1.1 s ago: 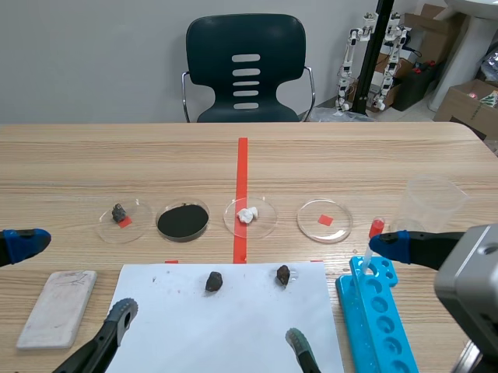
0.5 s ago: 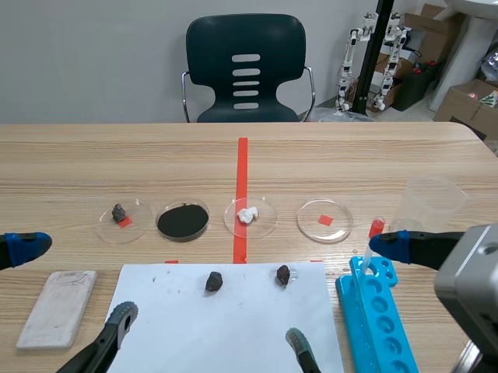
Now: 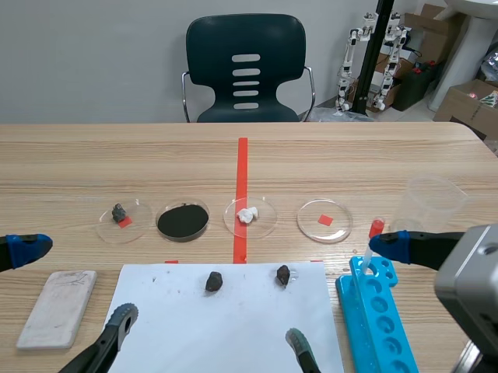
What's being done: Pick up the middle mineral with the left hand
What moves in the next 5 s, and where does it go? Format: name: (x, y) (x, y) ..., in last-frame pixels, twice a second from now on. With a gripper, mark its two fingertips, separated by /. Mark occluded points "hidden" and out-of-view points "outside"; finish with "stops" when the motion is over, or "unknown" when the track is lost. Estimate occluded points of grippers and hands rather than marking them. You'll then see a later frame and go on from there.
left gripper: (52, 242)/(135, 307) (89, 239)/(161, 282) (137, 235)/(202, 254) (157, 244)/(225, 252) (164, 260)/(237, 262) (173, 273)/(241, 271) (184, 280)/(232, 277) (198, 280)/(225, 279) (185, 272)/(202, 273) (148, 259)/(165, 261) (111, 245)/(129, 249)

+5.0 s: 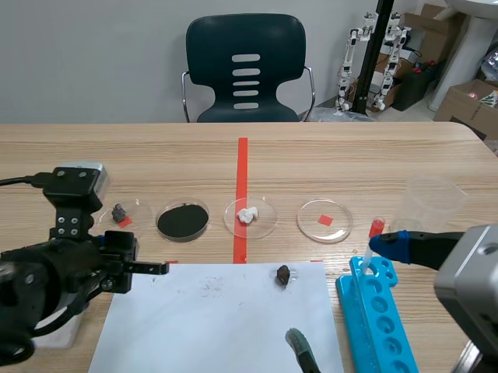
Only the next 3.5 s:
dark gray mineral: hidden (65, 248) (24, 246) (28, 251) (31, 255) stops
left gripper: (109, 244)/(127, 249) (58, 247)/(76, 251) (16, 244)/(37, 253) (21, 247)/(42, 258) (26, 249)/(46, 264) stops

